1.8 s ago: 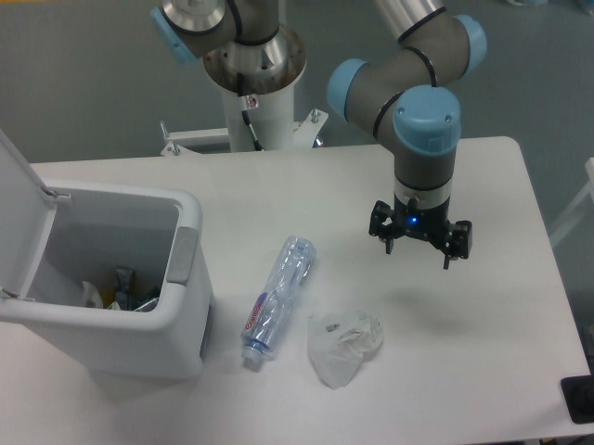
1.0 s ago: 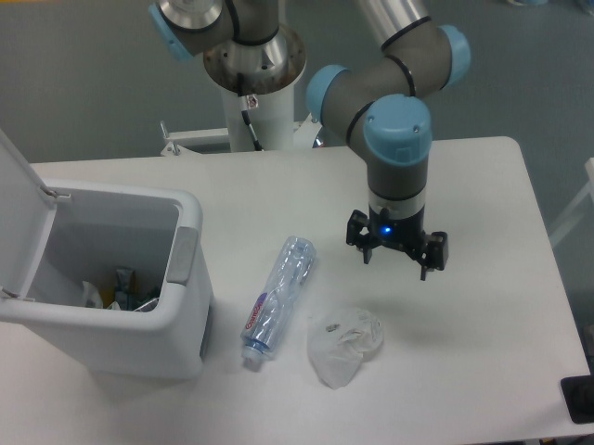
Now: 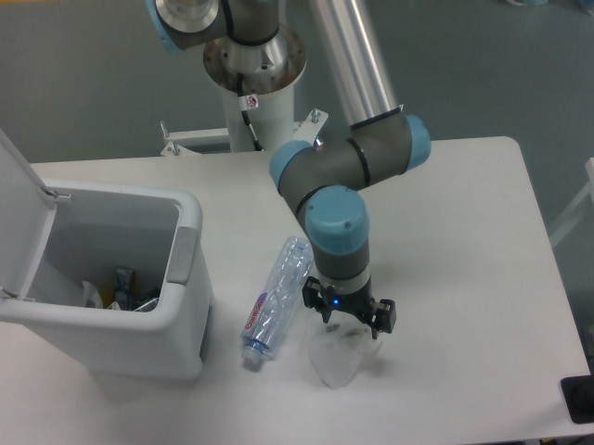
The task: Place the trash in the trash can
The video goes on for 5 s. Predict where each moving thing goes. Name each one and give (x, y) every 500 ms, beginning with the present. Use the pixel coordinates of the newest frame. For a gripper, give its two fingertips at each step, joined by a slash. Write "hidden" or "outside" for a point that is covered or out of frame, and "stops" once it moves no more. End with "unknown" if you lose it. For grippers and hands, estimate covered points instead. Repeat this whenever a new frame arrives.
crumpled white wrapper: (344, 347) (341, 362) (338, 378) (320, 387) (278, 372) (232, 349) (184, 306) (134, 270) (107, 283) (128, 284) (128, 284)
black two-finger gripper: (325, 322)/(375, 338) (332, 333)/(361, 342) (338, 343)/(348, 346) (324, 349)/(333, 352) (288, 330)/(298, 332) (249, 302)/(258, 305) (201, 263)/(210, 266) (155, 227)/(167, 232) (125, 216)/(175, 239) (157, 226)/(231, 256) (207, 258)/(279, 284)

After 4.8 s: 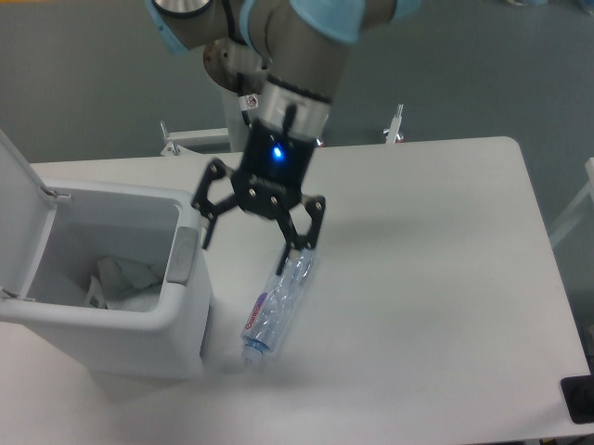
clear plastic bottle: (278, 300) (278, 300) (278, 300) (278, 300) (278, 300) (278, 303) (278, 309) (298, 327) (303, 335) (248, 297) (187, 260)
black two-finger gripper: (204, 248)/(278, 273) (214, 279)/(281, 303) (223, 310)/(284, 333) (233, 341)/(287, 363) (232, 348)/(277, 368) (235, 357)/(270, 372) (243, 369)/(265, 377) (268, 397)/(294, 407) (280, 401)/(313, 413) (226, 358)/(263, 375) (170, 323)/(210, 341)

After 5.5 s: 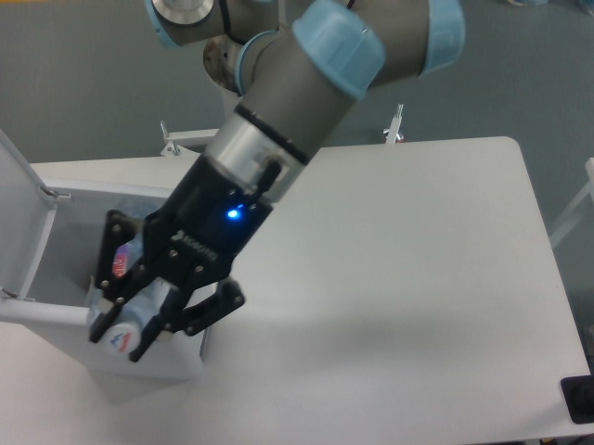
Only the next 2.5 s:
clear plastic bottle: (129, 272) (82, 282) (89, 273) (98, 285) stops
black two-finger gripper: (94, 338)/(134, 359) (26, 332)/(63, 355) (18, 281)/(80, 327) (97, 260)/(180, 311) (246, 265)/(335, 300) (350, 266)/(430, 282)

